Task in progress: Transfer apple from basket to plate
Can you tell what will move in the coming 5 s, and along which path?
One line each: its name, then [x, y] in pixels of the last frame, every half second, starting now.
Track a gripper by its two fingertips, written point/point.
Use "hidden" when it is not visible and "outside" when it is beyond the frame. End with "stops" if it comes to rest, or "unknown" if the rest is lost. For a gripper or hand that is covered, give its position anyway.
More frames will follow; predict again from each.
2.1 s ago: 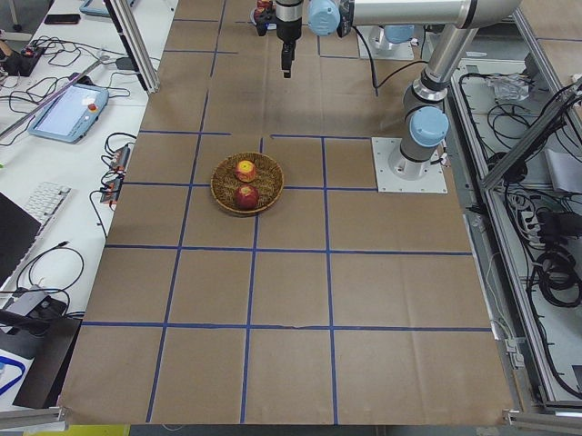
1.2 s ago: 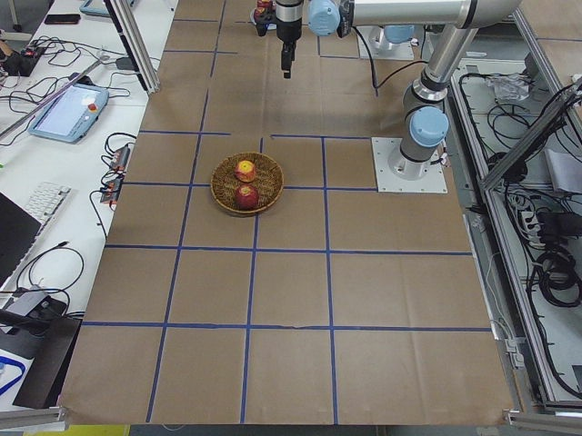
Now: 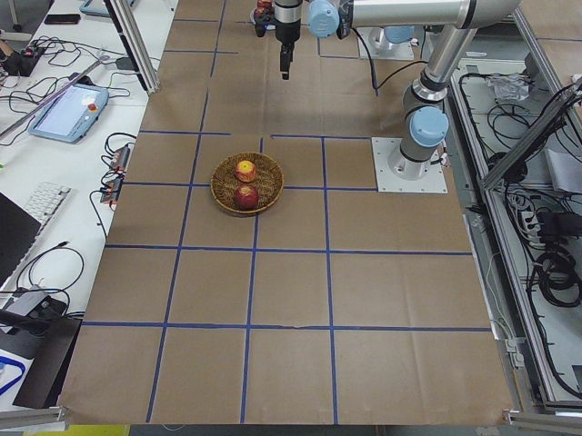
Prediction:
red-yellow apple: [246, 170] [246, 170] [246, 170] [246, 170] [246, 170] [246, 170] [246, 171] [245, 170] [246, 159] [251, 128] [255, 111]
robot's left gripper: [286, 80]/[289, 63] [283, 80]/[288, 64] [270, 113]/[278, 96] [250, 147]/[260, 130] [240, 169]/[251, 152] [241, 178]/[252, 161] [240, 182]/[250, 166] [241, 182]/[249, 169] [239, 176]/[246, 166] [246, 139]/[251, 129] [259, 106]/[261, 97]

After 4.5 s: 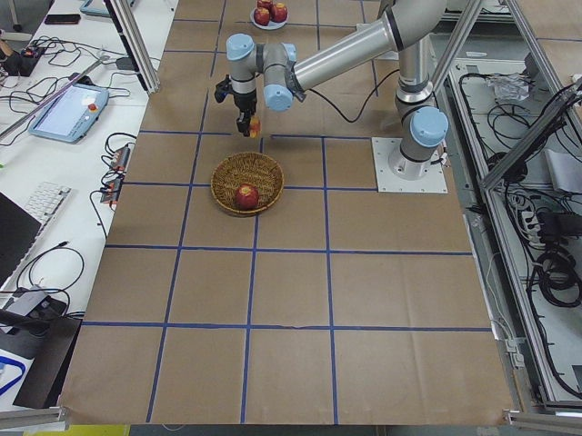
red-yellow apple: [251, 126] [255, 109] [259, 92] [261, 85] stops
robot's left gripper: [247, 136]/[251, 126] [259, 105]/[261, 96] [260, 95]/[261, 87] [259, 92]/[261, 83] [260, 92]/[262, 83] [258, 90]/[260, 76] [249, 74]/[252, 59] [262, 64]/[266, 48] [271, 58]/[274, 41] [272, 59]/[275, 43] [274, 63]/[277, 46]
robot's right gripper: outside outside outside outside outside outside outside outside [278, 4]/outside [269, 37]/[273, 24] [262, 68]/[267, 54]

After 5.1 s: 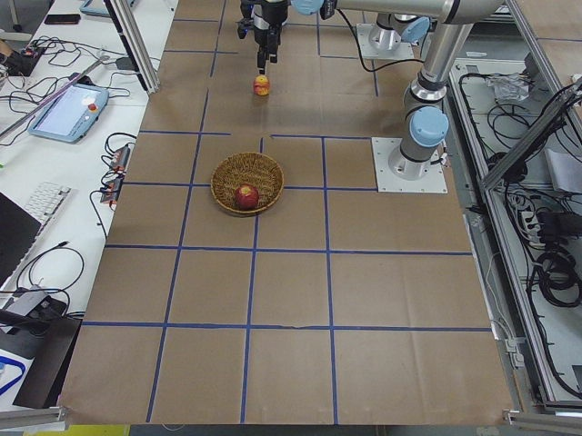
red-yellow apple: [262, 85] [262, 86] [262, 85] [260, 67] [258, 48] hidden hidden hidden hidden hidden hidden
robot's left gripper: [274, 63]/[277, 47] [274, 63]/[278, 47] [274, 64]/[278, 47] [276, 69]/[280, 52] [283, 69]/[286, 52] stops
robot's right gripper: [262, 71]/[267, 58] [261, 88]/[265, 74] [262, 95]/[265, 82] [259, 91]/[261, 82] [258, 65]/[261, 57] [256, 22]/[258, 15] outside outside [268, 2]/outside stops

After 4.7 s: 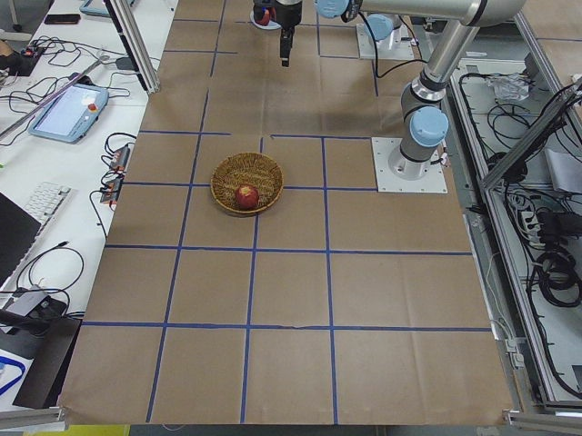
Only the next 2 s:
robot's right gripper: [268, 5]/outside [269, 1]/outside outside outside outside

